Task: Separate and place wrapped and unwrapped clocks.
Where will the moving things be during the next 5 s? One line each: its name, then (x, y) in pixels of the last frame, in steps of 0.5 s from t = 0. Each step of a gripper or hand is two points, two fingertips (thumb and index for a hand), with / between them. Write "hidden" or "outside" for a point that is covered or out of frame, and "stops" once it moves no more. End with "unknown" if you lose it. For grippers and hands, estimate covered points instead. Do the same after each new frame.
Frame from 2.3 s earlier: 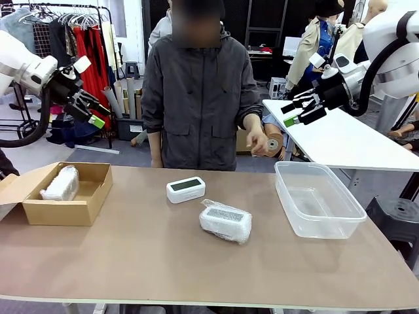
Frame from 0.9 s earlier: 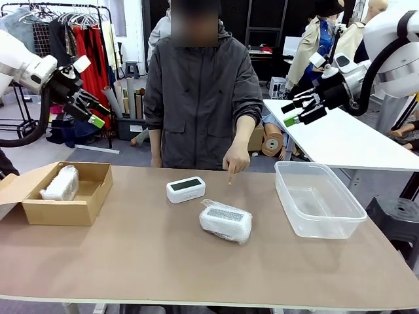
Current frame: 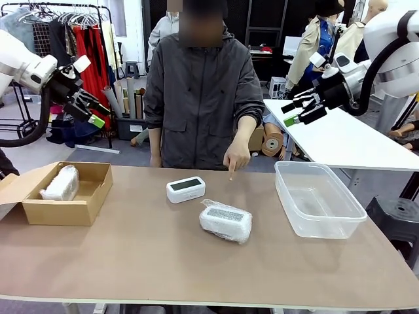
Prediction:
robot's left gripper: (102, 125)/(108, 114) (102, 125)/(108, 114) (103, 125)/(108, 114) (103, 125)/(108, 114) (103, 125)/(108, 114) (103, 125)/(108, 114) (103, 125)/(108, 114) (102, 126)/(108, 114) (103, 126)/(108, 114) (103, 126)/(108, 114) (112, 128)/(123, 117)
robot's right gripper: (283, 111)/(285, 123) (272, 120)/(275, 130) (252, 123)/(250, 133) (236, 136)/(232, 147) (230, 157)/(229, 173) (228, 162)/(226, 178) (230, 153)/(227, 169) (253, 124)/(250, 138) (272, 112)/(270, 126) stops

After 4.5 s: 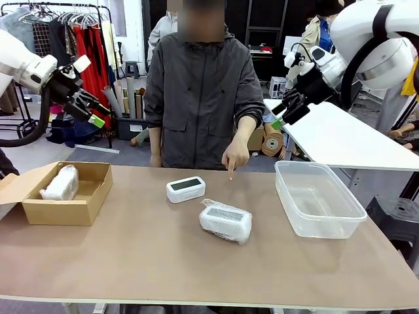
hand on the left: (161, 168)/(157, 175) (161, 168)/(157, 175) (164, 167)/(160, 173) (166, 165)/(163, 172) (169, 164)/(166, 171) (170, 164)/(167, 171) stops
robot's left gripper: (103, 126)/(108, 114) (112, 128)/(123, 117) (144, 129)/(157, 115) (183, 174)/(195, 152) (187, 184)/(199, 163) (188, 184)/(201, 163) (210, 199)/(223, 179) (218, 215)/(231, 196) (215, 225)/(227, 206) (218, 222)/(230, 204) (219, 227)/(230, 209)

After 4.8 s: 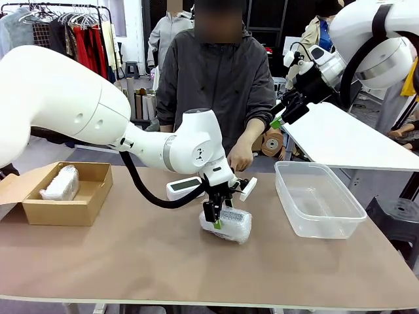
bubble-wrapped clock: (225, 223) (225, 224) (222, 220) (212, 200) (202, 180) (190, 145) (187, 127) (188, 123) (187, 124) (154, 128) (105, 138)
hand on the right: (229, 166)/(232, 181) (229, 167)/(232, 181) (230, 167)/(234, 180) (237, 166)/(242, 176) (244, 165)/(249, 171) outside outside outside outside outside outside
robot's left gripper: (219, 226)/(231, 208) (219, 230)/(230, 211) (219, 228)/(228, 213) (210, 218)/(218, 203) (198, 185)/(205, 170) (185, 151)/(193, 137) (184, 127)/(191, 114) (184, 129)/(191, 116) (184, 129)/(191, 116) (165, 133)/(173, 120) (104, 142)/(104, 129)

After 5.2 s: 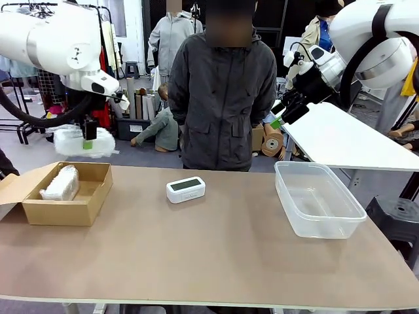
bubble-wrapped clock: (84, 142) (83, 147) (82, 156) (81, 165) (80, 174) (81, 178) (84, 184) (84, 188) stops
robot's left gripper: (88, 147)/(82, 134) (90, 152)/(75, 142) (88, 157)/(72, 147) (92, 173)/(69, 167) (93, 176)/(71, 170) (93, 181)/(71, 174) (93, 180)/(70, 173) (94, 173)/(68, 165) (94, 165)/(67, 157) (94, 167)/(68, 159) (97, 166)/(72, 157)

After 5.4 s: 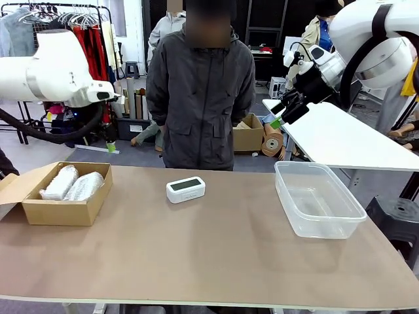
hand on the left: outside outside outside outside outside outside (162, 158)/(160, 162) (160, 162)/(158, 167) (158, 166)/(156, 172) stops
hand on the right: outside outside outside outside outside outside (234, 164)/(236, 169) (227, 153)/(226, 160) (219, 142)/(217, 150) (208, 145)/(206, 155) (199, 145)/(198, 158)
robot's left gripper: (112, 150)/(92, 143) (121, 131)/(115, 129) (113, 121)/(115, 121) (114, 120)/(117, 117) (117, 115)/(125, 106) (122, 108)/(129, 97) stops

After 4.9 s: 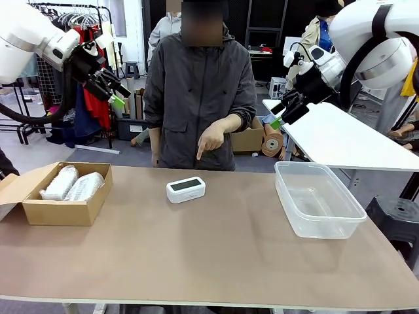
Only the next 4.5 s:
hand on the right: (199, 147)/(198, 159) (198, 142)/(199, 155) (198, 141)/(200, 153) (199, 140)/(202, 152) (199, 140)/(203, 152) stops
robot's right gripper: (274, 112)/(272, 125) (274, 112)/(272, 125) (274, 112)/(272, 125) (274, 112)/(272, 125) (274, 113)/(272, 125) (252, 123)/(254, 138) (220, 147)/(226, 163) (207, 155)/(217, 170) (208, 153)/(218, 169) (203, 159)/(214, 174)

